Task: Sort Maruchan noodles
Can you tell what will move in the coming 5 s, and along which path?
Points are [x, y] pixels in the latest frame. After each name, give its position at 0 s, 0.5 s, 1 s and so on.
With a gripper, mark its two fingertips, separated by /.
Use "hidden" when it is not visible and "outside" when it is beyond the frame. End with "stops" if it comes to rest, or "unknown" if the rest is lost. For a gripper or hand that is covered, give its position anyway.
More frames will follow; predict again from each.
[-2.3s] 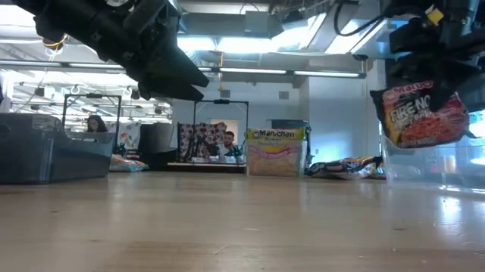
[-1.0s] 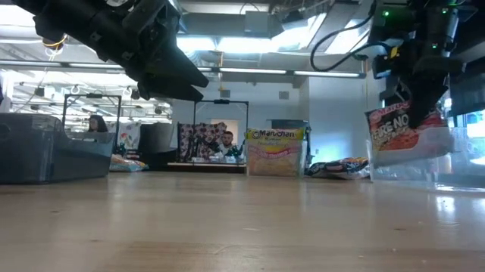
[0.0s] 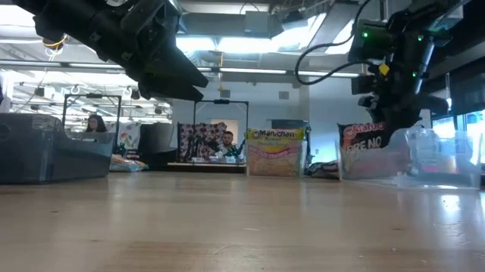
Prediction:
black and red Fire Noodle packet: [376, 150] [374, 152] [374, 152] [374, 152] [374, 152] [374, 152] [391, 152] [409, 151] [423, 151] stops
clear plastic bin: [410, 159] [407, 159] [407, 159] [407, 159] [407, 159] [407, 159] [419, 159] [430, 160] [440, 161] stops
robot's left gripper: [203, 97]/[207, 84] [203, 97]/[206, 83] [203, 97]/[206, 84] [203, 96]/[207, 83] [204, 99]/[207, 86] [204, 98]/[207, 86] [201, 103]/[203, 92] stops
robot's right gripper: [382, 150]/[377, 149] [378, 149]/[368, 140] [373, 131]/[364, 125] [340, 104]/[339, 106] [318, 92]/[319, 100] [318, 105]/[324, 109] [352, 139]/[361, 142] [371, 143]/[379, 146] [375, 130]/[383, 135] [335, 151]/[345, 150] [345, 163]/[352, 161]

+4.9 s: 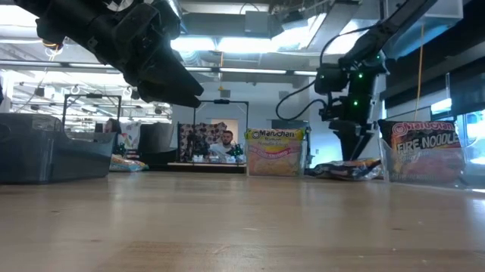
black and red Fire Noodle packet: [346, 170] [339, 170] [323, 171] [283, 171] [281, 169] [277, 169] [274, 169] [271, 168] [268, 168] [270, 167] [274, 164]
robot's left gripper: [200, 104]/[202, 92] [199, 104]/[202, 92] [200, 104]/[203, 91] [213, 132]/[218, 121] [244, 176]/[256, 174] [227, 159]/[240, 162] [239, 127]/[247, 118] [223, 170]/[232, 173] [221, 122]/[230, 122] [248, 130]/[257, 126] [249, 173]/[259, 177]
robot's right gripper: [344, 163]/[352, 160] [340, 163]/[344, 162] [318, 166]/[323, 167] [285, 138]/[289, 142] [316, 158]/[319, 155] [320, 144]/[312, 150] [302, 138]/[304, 134] [320, 171]/[320, 169] [317, 144]/[311, 147] [277, 128]/[281, 143] [276, 135]/[280, 154]

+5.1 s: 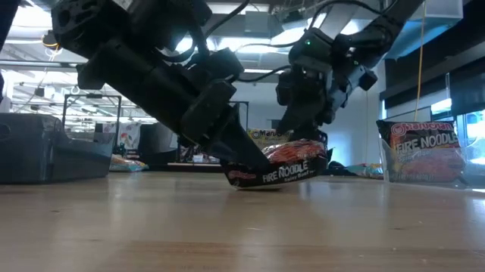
black and red Fire Noodle packet: [421, 151] [421, 151] [421, 151] [421, 151] [421, 151] [421, 151] [421, 151] [418, 152] [412, 153] stops
black and red Fire Noodle packet: [275, 164] [275, 164] [278, 164] [279, 158] [322, 114] [407, 90] [438, 105] [440, 129] [427, 140] [427, 149] [429, 151]
robot's left gripper: [249, 174]/[259, 177] [248, 174]/[258, 178] [248, 173]/[258, 178] [244, 161]/[251, 163] [224, 134]/[226, 132] [226, 132]/[228, 129] [228, 132]/[231, 130] [230, 133]/[235, 131] stops
robot's right gripper: [277, 133]/[281, 155] [280, 144]/[291, 175] [283, 150]/[289, 175] [284, 149]/[285, 161] [329, 98]/[327, 108] [412, 82]/[406, 87] [450, 100]/[442, 101] [442, 122]/[433, 122] [423, 136]/[416, 134] [426, 140]/[411, 134] [393, 86]/[384, 96]

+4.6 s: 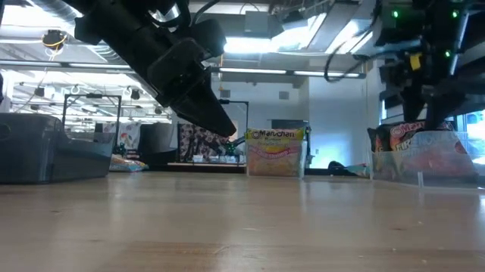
blue and yellow ramen packet: hidden hidden hidden hidden hidden hidden [4, 153] [13, 153] [15, 153] [67, 170] [80, 175]
robot's left gripper: [229, 134]/[233, 132] [231, 132]/[236, 129] [206, 117]/[205, 102] outside outside outside outside outside outside [27, 81]/outside [102, 140]/[84, 132]
robot's right gripper: [426, 135]/[409, 128] [377, 68]/[368, 86] [355, 95]/[340, 111] [298, 107]/[287, 116] [282, 102]/[274, 110] [271, 108]/[264, 113] [270, 109]/[264, 114] [263, 98]/[259, 107] [246, 118]/[240, 129] [243, 116]/[238, 128] [234, 105]/[234, 122]

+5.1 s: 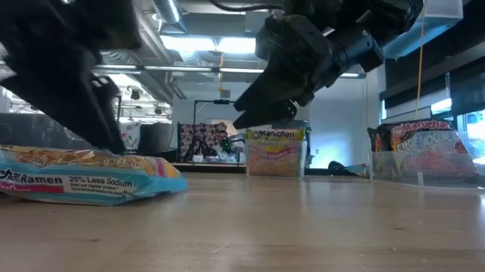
blue and yellow ramen packet: [80, 175] [170, 178] [176, 178] [201, 181] [212, 180] [217, 169] [228, 154] [236, 131] [226, 116] [220, 109] [204, 90]
robot's left gripper: [120, 153]/[105, 149] [222, 149]/[219, 142] [154, 136]/[135, 119] [157, 188]/[143, 190] [168, 184]/[158, 188] [192, 144]/[188, 145] [173, 123]/[160, 114] [184, 51]/[182, 30] [206, 88]/[212, 67] [212, 110]/[215, 96] [205, 105]/[205, 98]
robot's right gripper: [236, 108]/[236, 126] [256, 121]/[255, 140] [216, 123]/[226, 157] [206, 158]/[223, 195] [220, 141]/[230, 192] [211, 132]/[219, 180] [219, 129]/[220, 147] [237, 125]/[237, 132] [229, 111]/[227, 115] [220, 102]/[219, 108] [253, 75]/[245, 91]

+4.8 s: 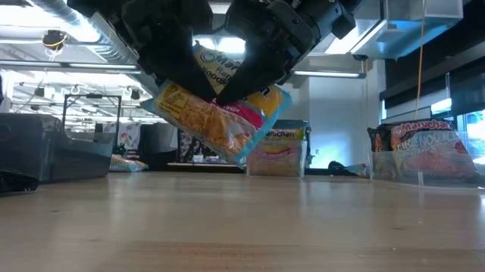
blue and yellow ramen packet: [217, 103] [190, 74] [209, 56] [228, 40] [227, 41] [231, 76] [232, 79] [232, 80] [221, 80] [147, 69] [89, 83]
robot's left gripper: [212, 107]/[213, 99] [182, 82]/[177, 73] [200, 80]/[199, 73] [227, 47]/[228, 36] [218, 33]/[217, 11] [204, 22]/outside [236, 50]/[237, 27] [233, 88]/[234, 75] [230, 86]/[230, 79] [148, 66]/[144, 63] [76, 83]/[70, 82]
robot's right gripper: [219, 100]/[218, 107] [306, 71]/[287, 92] [262, 81]/[253, 101] [226, 35]/[223, 58] [222, 41]/[221, 49] [227, 83]/[227, 88] [227, 84]/[227, 89] [228, 86]/[228, 91] [228, 85]/[228, 94] [250, 69]/[247, 89] [244, 50]/[240, 73]

